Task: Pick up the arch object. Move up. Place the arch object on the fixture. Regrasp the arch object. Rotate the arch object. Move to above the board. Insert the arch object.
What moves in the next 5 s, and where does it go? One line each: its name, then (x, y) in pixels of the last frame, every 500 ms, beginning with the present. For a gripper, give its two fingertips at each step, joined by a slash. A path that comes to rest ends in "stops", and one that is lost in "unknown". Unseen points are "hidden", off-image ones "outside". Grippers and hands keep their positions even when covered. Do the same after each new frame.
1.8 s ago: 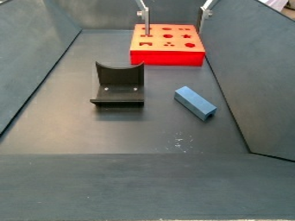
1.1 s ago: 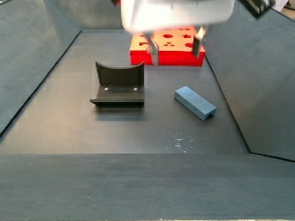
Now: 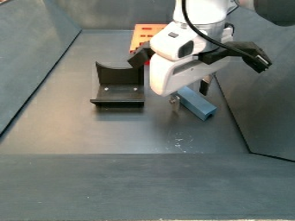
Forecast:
blue arch block: (195, 103) (198, 102) (200, 103) (202, 98) (205, 91) (209, 74) (215, 55) (208, 44) (190, 41) (165, 45) (142, 39)
gripper: (177, 108)/(201, 94) (187, 103)/(197, 97) (189, 104)/(199, 98) (191, 105)/(201, 99) (193, 93)/(203, 86) (195, 76)/(206, 70) (200, 55)/(212, 50) (202, 35)/(215, 30) (175, 42)/(190, 40) (154, 44)/(170, 44) (135, 41)/(152, 41)

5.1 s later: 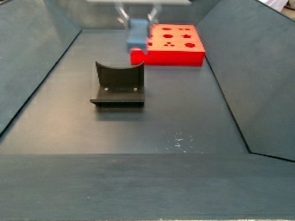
blue arch block: (137, 36) (121, 25) (119, 23) (118, 32) (120, 54) (119, 75) (119, 79) stops
gripper: (130, 36)/(147, 36) (113, 22)/(130, 23) (110, 19)/(127, 20) (110, 23)/(128, 23) (112, 51)/(127, 50) (112, 74)/(126, 73) (103, 75)/(135, 75) (98, 55)/(133, 54) (94, 30)/(133, 28) (97, 7)/(135, 4) (96, 9)/(134, 4)

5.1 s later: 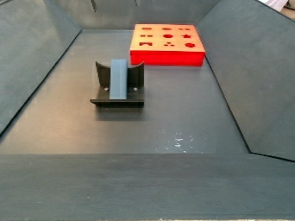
blue arch block: (118, 79) (118, 79) (118, 79) (118, 79) (118, 79) (118, 79) (118, 79) (119, 79) (123, 77) (137, 63) (156, 42)
gripper: (96, 9)/(135, 4) (96, 11)/(135, 6) (96, 9)/(136, 6) (96, 6)/(137, 5) (97, 11)/(138, 9) (103, 45)/(140, 42) (105, 66)/(139, 63) (105, 75)/(138, 72) (115, 74)/(129, 73) (128, 58)/(144, 57) (148, 33)/(166, 32)

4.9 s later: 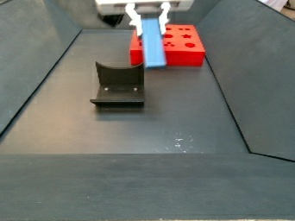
blue arch block: (153, 44) (166, 31) (178, 18) (189, 8) (191, 9) (193, 9) stops
gripper: (144, 38)/(162, 37) (170, 6)/(190, 6) outside outside outside outside outside outside outside outside outside

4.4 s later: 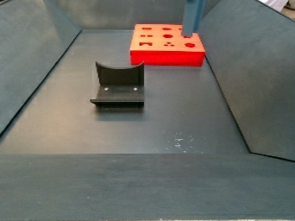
blue arch block: (194, 10) (193, 10) (193, 10) (192, 14) (190, 32) (187, 52) (184, 68) (183, 76) stops
gripper: outside outside outside outside (199, 20)/(181, 20) (194, 45)/(178, 45) (190, 66)/(175, 66) (189, 70)/(174, 70) (199, 61)/(165, 60) (204, 43)/(168, 43) (201, 41)/(171, 46)

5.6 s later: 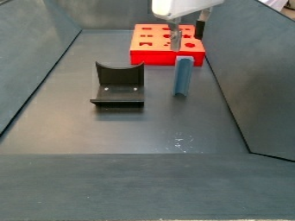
blue arch block: (183, 76) (183, 76) (183, 76) (183, 76) (183, 76) (183, 76) (183, 76) (183, 76) (183, 75) (183, 73) (185, 46)
gripper: (196, 39)/(176, 49) (190, 37)/(182, 51) (184, 37)/(189, 52) (179, 37)/(196, 51) (174, 38)/(201, 50) (170, 40)/(204, 48) (169, 42)/(205, 45) (169, 46)/(205, 47) (168, 66)/(201, 66) (174, 70)/(189, 71) (175, 42)/(191, 44)

